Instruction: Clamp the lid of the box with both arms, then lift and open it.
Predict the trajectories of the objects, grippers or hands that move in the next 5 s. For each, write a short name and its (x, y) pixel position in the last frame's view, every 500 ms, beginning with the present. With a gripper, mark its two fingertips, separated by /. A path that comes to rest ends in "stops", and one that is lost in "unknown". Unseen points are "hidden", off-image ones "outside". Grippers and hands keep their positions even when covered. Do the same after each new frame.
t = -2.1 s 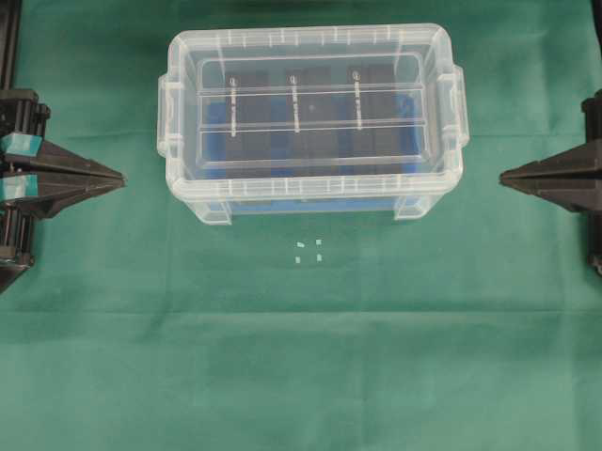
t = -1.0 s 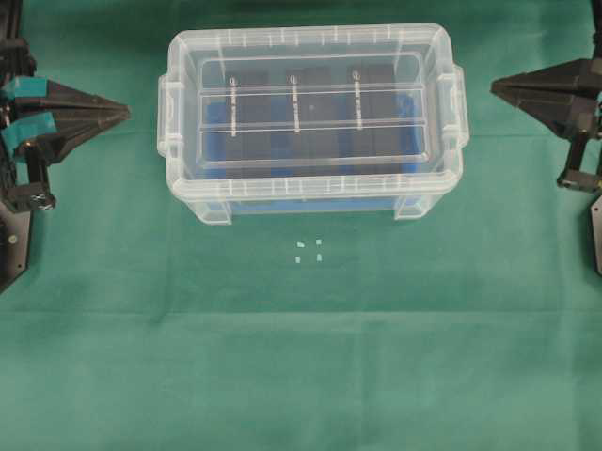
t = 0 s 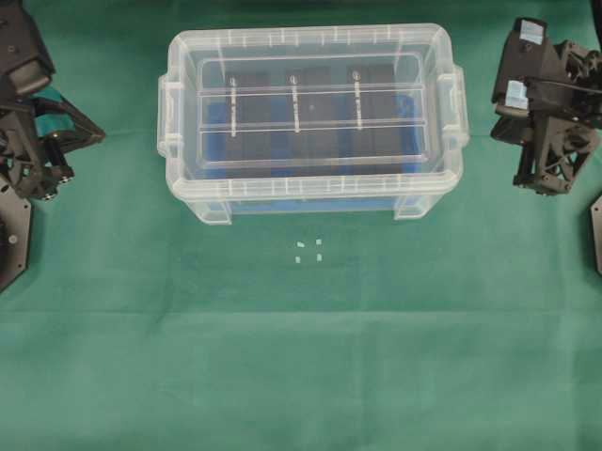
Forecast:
clear plastic lid: (312, 111) (312, 111) (312, 111) (312, 111) (312, 111) (312, 111) (312, 111) (308, 107) (304, 99) (301, 93) (304, 90)
robot's left gripper: (99, 133)/(99, 134) (92, 138)/(93, 139) (94, 139)/(94, 140) (131, 130)/(131, 131) (162, 126)/(163, 127) (164, 125)/(164, 127) (163, 125)/(163, 126) (159, 121)/(159, 122) (150, 120)/(150, 121) (144, 113)/(145, 114) (142, 107)/(142, 108)
robot's right gripper: (496, 129)/(497, 126) (503, 119)/(504, 116) (505, 118)/(506, 115) (476, 113)/(476, 110) (458, 107)/(459, 104) (454, 107)/(455, 104) (455, 106)/(455, 103) (453, 101)/(453, 98) (451, 90)/(452, 87) (455, 88)/(456, 84) (461, 86)/(461, 83)

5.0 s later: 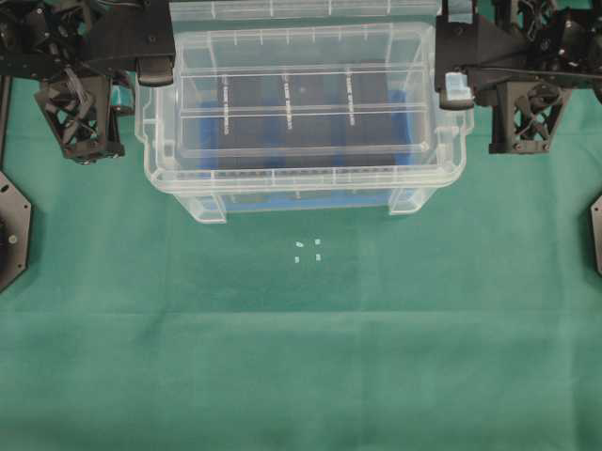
clear plastic lid: (304, 90) (303, 122) (306, 178) (305, 238) (301, 281) (302, 295) (301, 305) (308, 310) (308, 313) (308, 312) (306, 307)
robot's left gripper: (142, 107)/(142, 108) (141, 133)/(141, 135) (142, 191)/(142, 193) (137, 246)/(137, 247) (132, 293)/(132, 294) (139, 298)/(139, 299) (148, 306)/(148, 307) (169, 313)/(169, 314) (173, 315)/(173, 315) (167, 310)/(167, 311) (133, 306)/(134, 307)
robot's right gripper: (461, 86)/(461, 83) (461, 112)/(461, 109) (464, 162)/(464, 159) (467, 220)/(467, 216) (468, 269)/(468, 266) (465, 281)/(466, 277) (451, 294)/(451, 291) (445, 301)/(446, 298) (436, 306)/(436, 303) (446, 308)/(446, 305) (476, 310)/(477, 307)

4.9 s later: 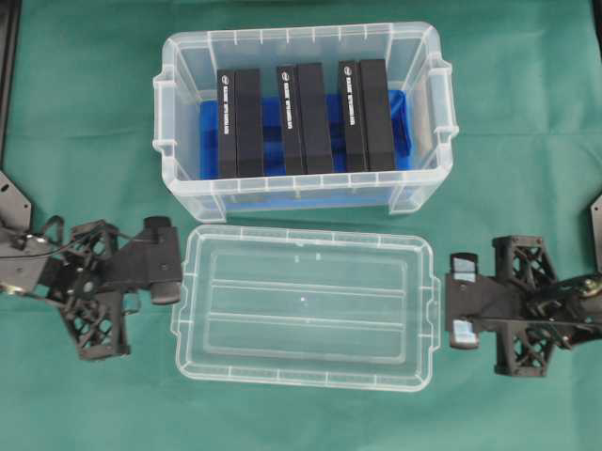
robot's left gripper: (139, 304)/(139, 305) (134, 309)/(134, 310) (147, 330)/(147, 331) (142, 339)/(142, 340) (165, 325)/(165, 327) (202, 226)/(202, 228) (205, 116)/(205, 118) (154, 40)/(155, 42) (151, 20)/(152, 22) (152, 31)/(153, 33) (141, 93)/(141, 95)
robot's right gripper: (473, 309)/(473, 306) (472, 312)/(473, 309) (469, 314)/(470, 311) (479, 318)/(479, 314) (464, 308)/(464, 304) (449, 194)/(450, 190) (466, 84)/(467, 80) (479, 18)/(481, 13) (484, 17)/(486, 13) (480, 23)/(482, 19) (466, 85)/(467, 81)

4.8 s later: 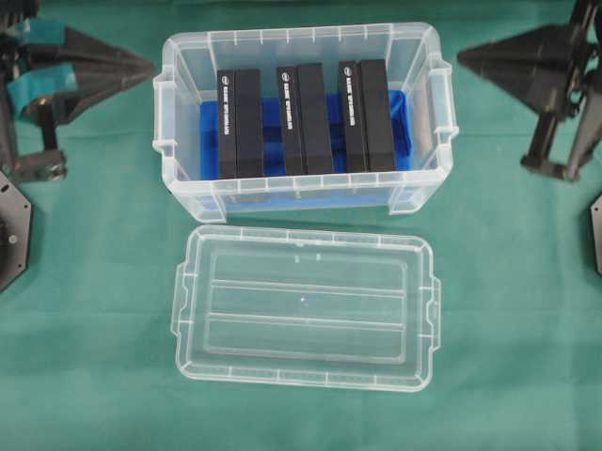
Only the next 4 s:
robot's left gripper: (143, 72)/(143, 73) (142, 99)/(142, 101) (142, 100)/(142, 101) (142, 101)/(142, 102) (142, 102)/(143, 103) (144, 106)/(144, 107) (138, 107)/(138, 108) stops
robot's right gripper: (471, 61)/(472, 57) (466, 87)/(467, 83) (466, 87)/(467, 83) (467, 87)/(468, 83) (466, 88)/(467, 84) (464, 90)/(465, 86) (462, 92)/(463, 88) stops

